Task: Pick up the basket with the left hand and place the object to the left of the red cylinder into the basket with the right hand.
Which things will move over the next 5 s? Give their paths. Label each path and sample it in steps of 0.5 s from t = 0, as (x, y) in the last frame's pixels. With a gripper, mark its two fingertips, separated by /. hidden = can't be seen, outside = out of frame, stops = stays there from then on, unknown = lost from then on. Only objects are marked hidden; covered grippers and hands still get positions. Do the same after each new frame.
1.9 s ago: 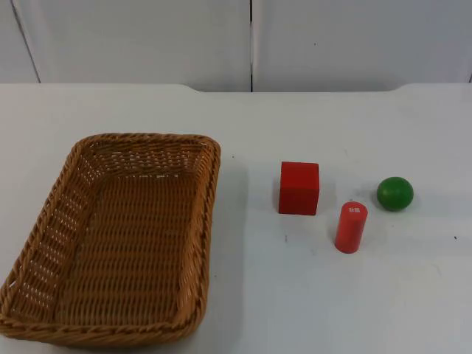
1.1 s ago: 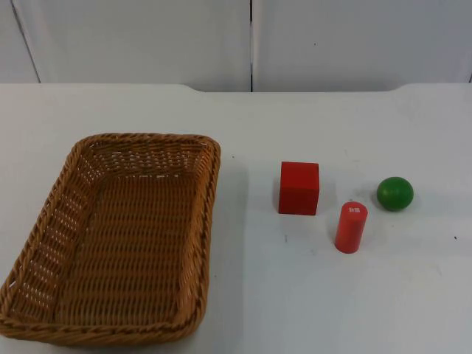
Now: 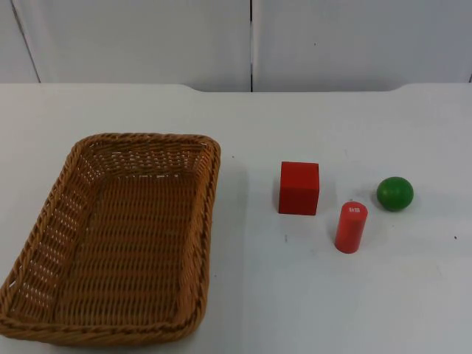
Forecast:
brown wicker basket: (119, 238) (119, 238) (119, 238) (119, 238) (119, 238) (119, 238) (119, 238) (119, 238) (119, 238) (119, 235) (118, 227)
robot's left gripper: outside outside outside outside outside outside/(14, 173) outside/(60, 193) (28, 223)/(86, 220) (32, 237)/(89, 234) (58, 248)/(79, 245) (68, 238)/(75, 236)

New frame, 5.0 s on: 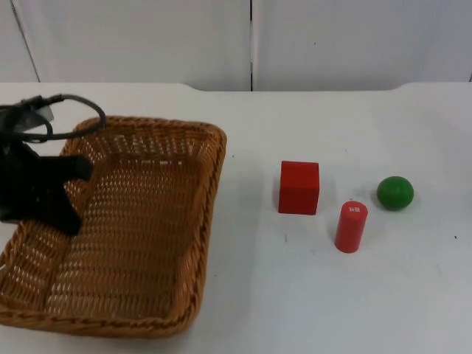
brown wicker basket: (118, 226) (118, 212) (110, 193) (102, 174) (98, 169) (98, 172) (97, 173) stops
red cube: (299, 188) (299, 188) (299, 188) (299, 188) (299, 188) (299, 188) (299, 188) (299, 188) (299, 188) (299, 188) (306, 149)
robot's left gripper: (67, 235)/(75, 233) (68, 224)/(75, 221) (56, 193)/(64, 190) (31, 169)/(40, 167) (29, 173)/(38, 170) (28, 179)/(37, 176) (28, 180)/(37, 176) (28, 180)/(37, 176) stops
robot's right gripper: outside outside outside outside outside (433, 69)/(467, 49) (335, 104)/(361, 79) (294, 159)/(312, 126) (274, 184)/(290, 149) (284, 200)/(298, 166) (288, 194)/(295, 173)

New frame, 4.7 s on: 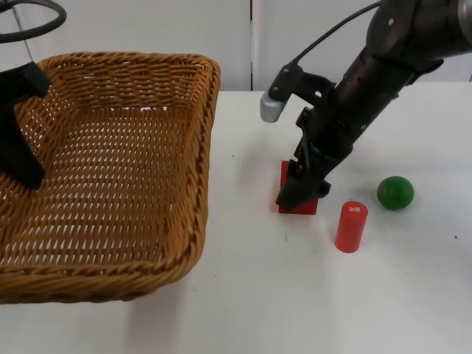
red cube: (299, 188) (309, 130) (320, 71) (336, 19) (343, 0) (285, 0) (225, 25) (189, 68) (153, 110) (154, 122) (153, 123)
robot's right gripper: (284, 200)/(298, 166) (288, 193)/(295, 173) (294, 125)/(302, 104) outside outside outside outside (124, 69)/(151, 51) (125, 108)/(150, 90) (121, 115)/(153, 91) (121, 122)/(159, 94)

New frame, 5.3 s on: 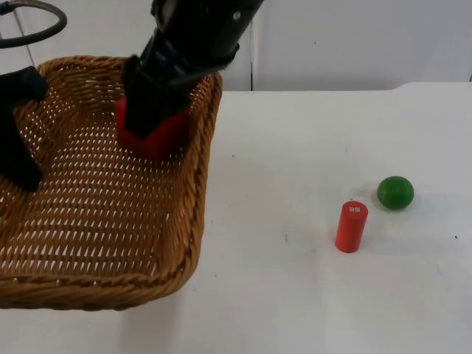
brown wicker basket: (97, 181) (97, 181) (96, 180) (96, 177) (101, 189) (110, 202) (117, 223) (124, 243) stops
red cube: (153, 123) (153, 122) (152, 121) (151, 120) (156, 135) (163, 150) (168, 173) (173, 195) stops
robot's left gripper: (24, 185)/(33, 182) (24, 184)/(33, 181) (24, 183)/(33, 180) (24, 178)/(33, 175) (31, 193)/(40, 190) (56, 209)/(64, 206) (70, 243)/(77, 240) (74, 252)/(81, 249) (74, 252)/(82, 249) (44, 253)/(103, 236) (1, 145)/(67, 136)
robot's right gripper: (138, 117)/(173, 85) (168, 2)/outside outside outside outside outside outside outside outside outside outside

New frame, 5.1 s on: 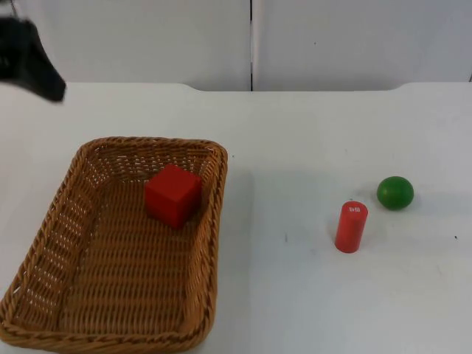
robot's left gripper: outside/(52, 97) outside outside outside outside outside outside outside outside outside outside

